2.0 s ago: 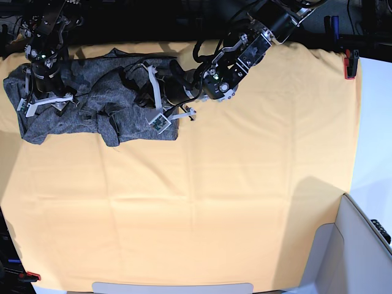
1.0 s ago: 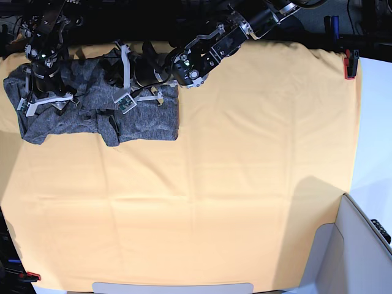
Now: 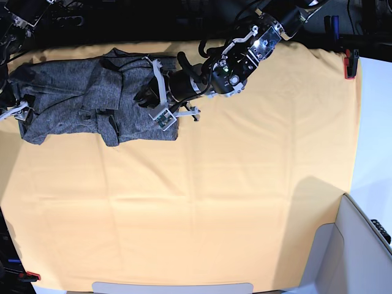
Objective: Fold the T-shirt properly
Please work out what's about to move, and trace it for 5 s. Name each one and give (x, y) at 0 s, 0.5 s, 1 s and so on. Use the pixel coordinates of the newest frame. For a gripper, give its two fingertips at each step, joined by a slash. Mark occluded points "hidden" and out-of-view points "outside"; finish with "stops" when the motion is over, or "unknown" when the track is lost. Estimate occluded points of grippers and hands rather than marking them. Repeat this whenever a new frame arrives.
dark grey T-shirt: (98, 97) (99, 97) (100, 97) (101, 97) (103, 97) (106, 97) (106, 97) (106, 97) (107, 98) (112, 98) (121, 99)
robot's left gripper: (140, 101)/(138, 98) (146, 100)/(143, 97) (146, 98)/(143, 96) (146, 99)/(143, 96) (145, 99)/(143, 96) (145, 96)/(142, 93) stops
robot's right gripper: (33, 121)/(12, 116) (22, 103)/(3, 101) (34, 110)/(15, 109) (43, 109)/(23, 109) (40, 109)/(19, 110) (48, 106)/(28, 105) (57, 112)/(37, 112) (57, 117)/(35, 119) (67, 117)/(47, 118) (70, 111)/(67, 111) (74, 120)/(72, 121)

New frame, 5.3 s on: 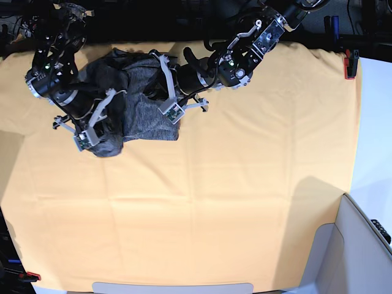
dark grey T-shirt: (127, 100) (138, 101) (146, 101) (150, 101) (150, 101) (147, 100) (145, 99) (147, 98) (153, 99) stops
robot's left gripper: (149, 94)/(146, 91) (153, 94)/(150, 92) (218, 131)/(215, 130) (231, 134)/(228, 133) stops
robot's right gripper: (111, 124)/(108, 125) (144, 121)/(142, 122) (154, 125)/(152, 126) (173, 113)/(171, 115) (178, 110)/(162, 123) (163, 126)/(146, 139) (98, 123)/(97, 123) (105, 115)/(105, 115) (145, 107)/(145, 107) (206, 89)/(205, 89) (148, 114)/(148, 114)

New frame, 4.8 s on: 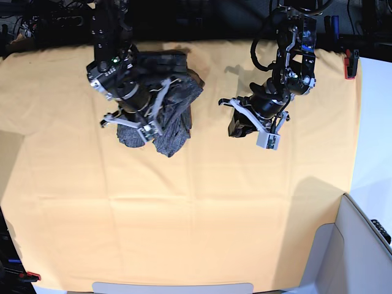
robot's left gripper: (232, 133)/(228, 133) (233, 133)/(229, 133) (233, 133)/(229, 133) (198, 113)/(195, 111) (139, 109)/(137, 105) (150, 112)/(147, 109) (154, 115)/(152, 112) (159, 120)/(157, 117) (162, 121)/(160, 118) stops
robot's right gripper: (164, 114)/(164, 114) (139, 92)/(139, 92) (139, 77)/(139, 77) (139, 81)/(138, 81) (139, 80)/(138, 80) (153, 74)/(153, 74) (153, 58)/(153, 58) (154, 46)/(154, 46) (163, 79)/(163, 79) (139, 90)/(139, 91) (133, 76)/(133, 76)

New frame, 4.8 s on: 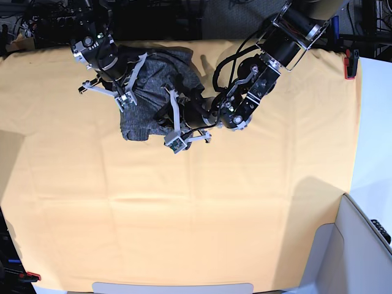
dark grey T-shirt: (157, 94) (156, 92) (156, 92) (160, 91) (164, 90) stops
robot's left gripper: (164, 120)/(162, 118) (166, 120)/(164, 117) (166, 120)/(164, 118) (167, 121)/(164, 118) (179, 128)/(176, 125) (204, 140)/(195, 133) (244, 119)/(234, 113) (249, 101)/(240, 95) (248, 100)/(239, 95) (224, 73)/(213, 66) (208, 73)/(198, 67)
robot's right gripper: (132, 84)/(132, 84) (129, 62)/(129, 62) (105, 59)/(105, 59) (135, 44)/(134, 44) (116, 104)/(116, 105) (150, 154)/(145, 155) (123, 153)/(108, 151) (137, 131)/(124, 132) (159, 137)/(145, 140) (150, 130)/(147, 130) (153, 130)/(148, 131)

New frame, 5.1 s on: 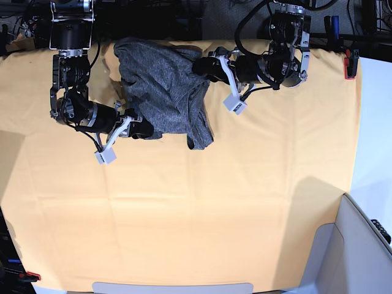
dark grey T-shirt: (164, 90) (164, 90) (163, 91) (176, 101) (178, 98) (174, 95) (171, 94) stops
robot's left gripper: (206, 72)/(196, 66) (198, 67)/(189, 62) (193, 71)/(191, 71) (219, 97)/(218, 96) (215, 115)/(214, 114) (209, 129)/(209, 129) (218, 127)/(217, 127) (244, 129)/(237, 126) (252, 119)/(245, 116) (255, 102)/(249, 101) (233, 94)/(227, 94)
robot's right gripper: (153, 130)/(148, 131) (153, 130)/(148, 131) (152, 131)/(149, 131) (135, 126)/(132, 126) (142, 97)/(140, 98) (130, 83)/(128, 83) (128, 86)/(126, 86) (128, 88)/(126, 88) (128, 96)/(117, 97) (93, 128)/(81, 130) (132, 130)/(120, 132)

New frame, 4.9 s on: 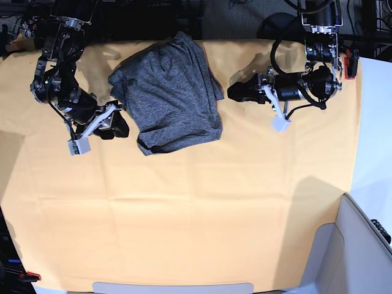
robot's left gripper: (236, 95)/(230, 94) (227, 100)/(222, 101) (215, 95)/(209, 95) (208, 99)/(205, 100) (199, 107)/(198, 107) (194, 126)/(194, 126) (185, 127)/(184, 127) (202, 137)/(197, 138) (221, 157)/(215, 158) (219, 128)/(219, 128) (183, 84)/(183, 83)
robot's right gripper: (129, 131)/(117, 133) (145, 109)/(133, 113) (144, 103)/(133, 106) (150, 100)/(139, 104) (148, 93)/(144, 94) (152, 86)/(149, 87) (161, 81)/(158, 81) (153, 87)/(150, 88) (132, 110)/(129, 111) (159, 114)/(156, 116) (158, 85)/(158, 85)

